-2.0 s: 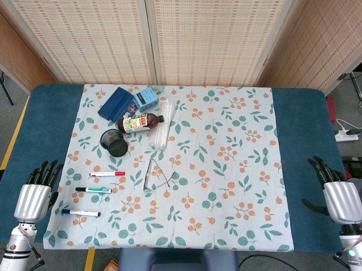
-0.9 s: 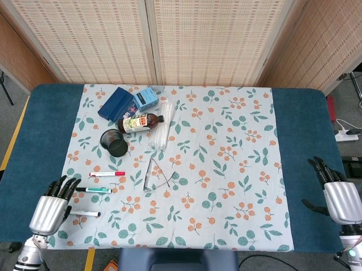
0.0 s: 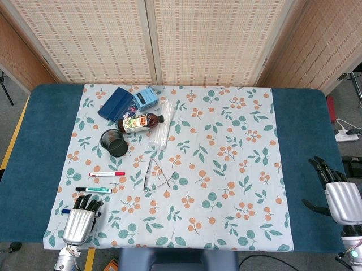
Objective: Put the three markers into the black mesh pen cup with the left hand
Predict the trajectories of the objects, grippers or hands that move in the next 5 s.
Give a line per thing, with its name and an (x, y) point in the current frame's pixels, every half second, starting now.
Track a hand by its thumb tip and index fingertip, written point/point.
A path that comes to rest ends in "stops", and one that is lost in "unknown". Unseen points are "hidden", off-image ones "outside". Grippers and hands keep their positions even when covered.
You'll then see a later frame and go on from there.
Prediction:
white marker with blue cap: (81, 213) (81, 213) (81, 213) (81, 213) (79, 212) (79, 208) (90, 179) (105, 135) (107, 127) (107, 132) (115, 133)
left robot hand: (95, 217)/(103, 203) (92, 217)/(97, 204) (89, 216)/(94, 205) (87, 214)/(90, 205) (86, 213)/(88, 205) (86, 210)/(87, 202) (95, 181)/(95, 174) (106, 138)/(104, 133) (106, 127)/(102, 123) (108, 129)/(103, 125) (117, 136)/(114, 128)
right robot hand: (303, 200)/(309, 160) (303, 200)/(309, 160) (303, 200)/(310, 160) (304, 200)/(310, 160) (303, 200)/(310, 160) (303, 200)/(310, 160) (305, 200)/(313, 160) (306, 200)/(315, 160) (308, 199)/(317, 159) stops

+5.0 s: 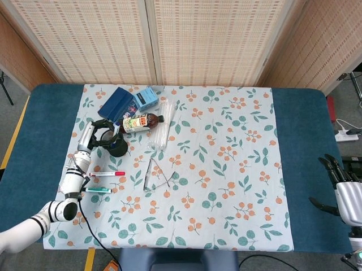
white marker with blue cap: (115, 133) (115, 143) stops
green marker with black cap: (94, 190) (94, 190) (94, 190) (94, 190) (94, 190) (94, 190) (94, 190) (94, 190) (93, 190) (92, 190) (92, 182)
left robot hand: (117, 135)/(113, 128) (118, 147)/(123, 129) (97, 170)/(102, 156) (98, 192)/(103, 180) (110, 191)/(115, 178) (110, 192)/(113, 180) (108, 193)/(111, 181) (106, 192)/(109, 181) (103, 191)/(105, 183) (101, 191)/(103, 183) (100, 186)/(101, 178)
right robot hand: (309, 198)/(318, 158) (308, 199)/(316, 159) (306, 200)/(314, 160) stops

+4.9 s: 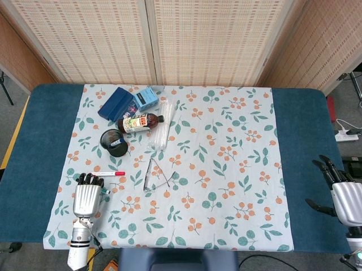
green marker with black cap: (93, 187) (89, 150) (97, 133) (108, 135) (113, 139) (116, 141) stops
left robot hand: (101, 191)/(102, 183) (95, 154)/(95, 148) (99, 136)/(98, 129) (110, 138)/(108, 130) (114, 141)/(112, 132) (115, 149)/(118, 133) (104, 174)/(110, 160) (115, 181)/(121, 169) (118, 179)/(123, 167) (120, 178)/(124, 164) (118, 177)/(122, 163)
right robot hand: (305, 199)/(312, 161) (307, 200)/(315, 161) (309, 199)/(316, 160) (308, 198)/(316, 160) (308, 198)/(315, 160) (308, 198)/(315, 160) (306, 199)/(313, 161) (309, 198)/(316, 160) (311, 197)/(320, 159) stops

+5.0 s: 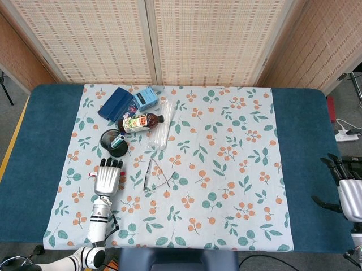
white marker with red cap: (107, 174) (107, 174) (106, 174) (104, 175) (103, 174) (107, 168) (113, 145) (115, 132) (118, 135) (114, 133) (117, 139)
left robot hand: (118, 177)/(122, 163) (115, 177)/(118, 164) (113, 176)/(115, 165) (111, 176)/(113, 166) (110, 175)/(112, 166) (113, 171)/(116, 163) (117, 148)/(116, 139) (117, 135)/(115, 126) (120, 138)/(120, 127) (117, 135)/(115, 126) (117, 141)/(123, 129)

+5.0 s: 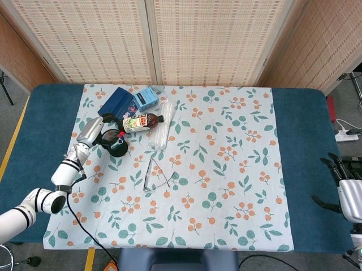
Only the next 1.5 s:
left robot hand: (117, 141)/(123, 129) (80, 159)/(89, 143) (49, 183)/(57, 161) (38, 193)/(46, 169)
right robot hand: (312, 196)/(321, 159) (305, 199)/(312, 161) (302, 201)/(308, 163) (301, 202)/(307, 164)

